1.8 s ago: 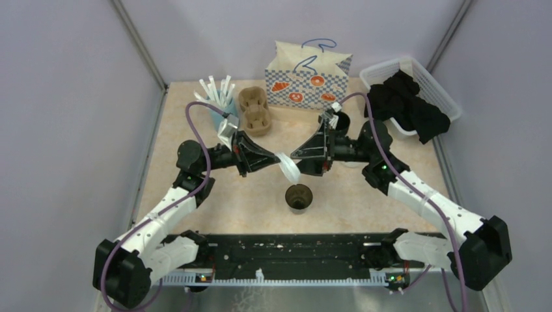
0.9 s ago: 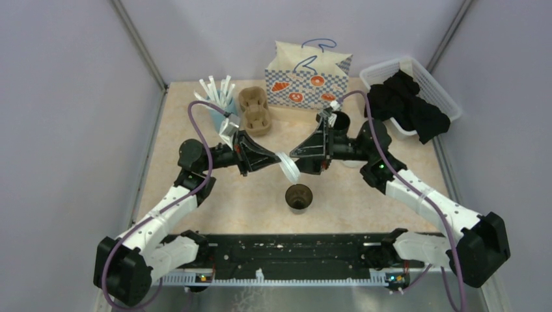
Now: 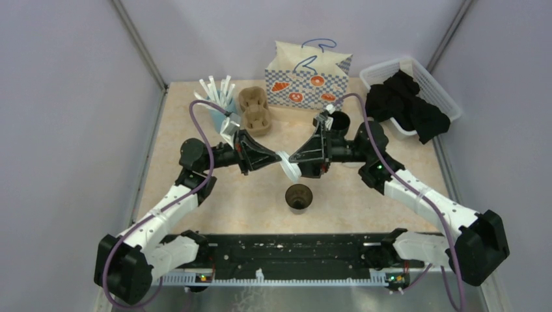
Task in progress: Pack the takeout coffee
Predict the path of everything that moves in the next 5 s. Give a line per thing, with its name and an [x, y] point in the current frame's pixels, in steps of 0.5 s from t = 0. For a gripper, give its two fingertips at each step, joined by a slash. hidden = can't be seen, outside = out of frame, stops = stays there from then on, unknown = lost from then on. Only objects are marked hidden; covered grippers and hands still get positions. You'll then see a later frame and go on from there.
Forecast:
white plastic lid: [289, 166] [293, 165] [298, 164] [298, 175] [298, 188] [298, 194] stops
robot's left gripper: [281, 157]/[281, 157] [281, 155]/[281, 155] [270, 152]/[276, 165] [265, 186]/[276, 179] [272, 195]/[281, 186] [277, 200]/[287, 191] [280, 200]/[289, 192] [279, 200]/[289, 192] [280, 201]/[290, 193] [281, 200]/[291, 193] [282, 203]/[293, 197]
robot's right gripper: [289, 159]/[288, 172] [289, 159]/[288, 171] [296, 158]/[300, 169] [290, 199]/[308, 190] [296, 202]/[313, 189] stops

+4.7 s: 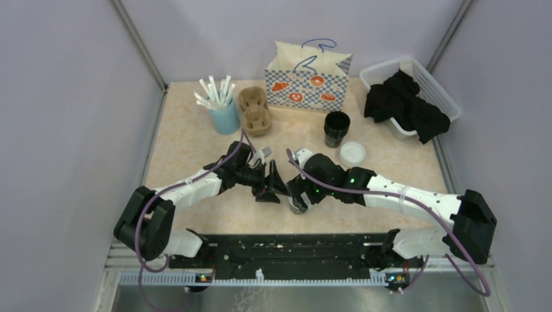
robot's right gripper: [294, 203]/[312, 188] [294, 204]/[311, 189] [296, 203]/[314, 188] [295, 202]/[313, 187] [293, 202]/[311, 187] [293, 203]/[310, 187] [294, 205]/[312, 189] [294, 205]/[312, 190] [295, 205]/[312, 189] [298, 191]/[318, 181] [308, 190]/[320, 193]

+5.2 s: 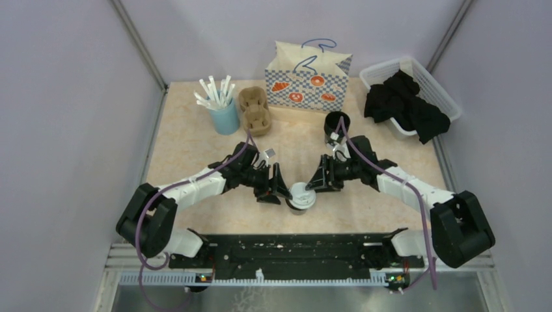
robot's right gripper: [306, 187]/[313, 190] [306, 189]/[311, 191] [306, 191]/[310, 193] [306, 192]/[311, 194] [306, 194]/[310, 196] [306, 194]/[310, 196] [306, 194]/[310, 196] [306, 195]/[309, 197] [306, 194]/[311, 196] [302, 196]/[313, 198] [301, 206]/[307, 208]

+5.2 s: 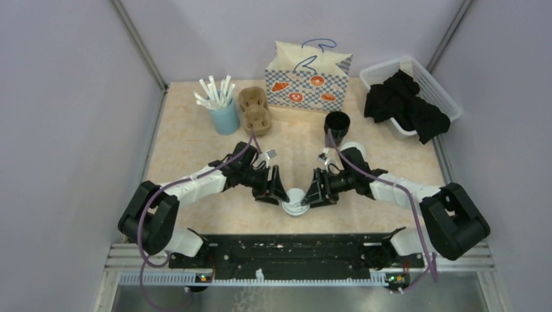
white plastic lid: [295, 202] [293, 202] [292, 206] [295, 212] [302, 220] [310, 222] [314, 219] [315, 217] [315, 218] [313, 216] [311, 212]
black printed coffee cup: [295, 203] [290, 207] [285, 214] [288, 219] [295, 224] [300, 224] [304, 220] stops
robot's left gripper: [279, 203]/[289, 200] [268, 190]/[283, 189] [245, 188]/[262, 188] [256, 202]/[272, 202] [275, 228]/[290, 240] [284, 221]/[300, 235] [288, 220]/[302, 233] [288, 221]/[301, 233] [288, 223]/[301, 233] [288, 223]/[302, 235] [282, 221]/[297, 233]
robot's right gripper: [301, 203]/[310, 205] [289, 193]/[308, 186] [287, 203]/[308, 189] [285, 197]/[308, 190] [297, 203]/[317, 206] [307, 202]/[326, 207] [314, 197]/[329, 209] [314, 208]/[326, 222] [310, 206]/[319, 221] [310, 205]/[319, 219] [310, 201]/[319, 214]

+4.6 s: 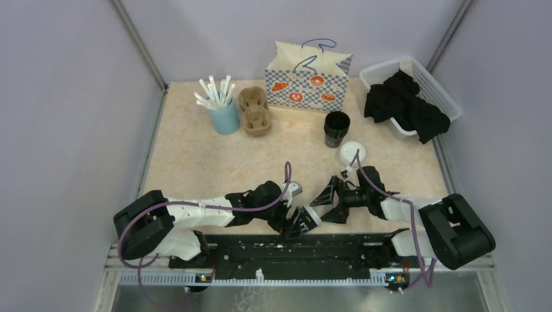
white plastic lid: [313, 215] [311, 211] [310, 210] [309, 212] [309, 211] [308, 207] [313, 201] [339, 190] [368, 179] [391, 169] [395, 166]
black printed coffee cup: [304, 221] [302, 217] [301, 215] [300, 217] [299, 217] [299, 213] [304, 205] [333, 193] [365, 181] [389, 171] [393, 170]
robot's left gripper: [288, 222]/[301, 235] [283, 221]/[297, 232] [286, 219]/[298, 229] [287, 219]/[297, 229] [287, 219]/[298, 230] [287, 218]/[300, 231] [285, 214]/[301, 227] [277, 214]/[293, 226] [274, 207]/[291, 219] [268, 196]/[286, 209] [270, 187]/[289, 202]
robot's right gripper: [310, 204]/[319, 218] [310, 202]/[319, 214] [307, 199]/[318, 213] [305, 199]/[316, 213] [303, 199]/[312, 210] [304, 197]/[311, 206] [306, 183]/[315, 189] [325, 180]/[339, 183] [372, 164]/[390, 166] [388, 157]/[408, 160] [385, 137]/[413, 141]

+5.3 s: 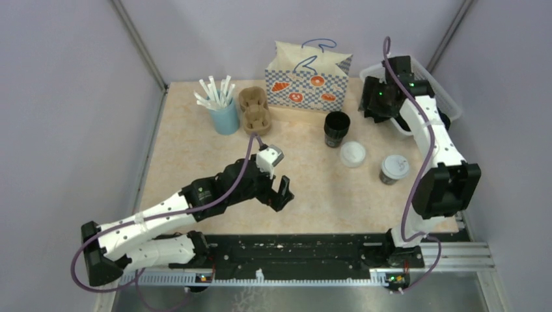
robot's right gripper: [361, 110]/[379, 114] [341, 116]/[351, 116] [346, 116]/[351, 115] [348, 114]/[350, 114] [346, 115]/[351, 115] [348, 118]/[349, 118] [349, 118]/[349, 117] [349, 118]/[349, 117] [348, 118]/[351, 118] [350, 119]/[351, 119] [351, 123]/[351, 123]

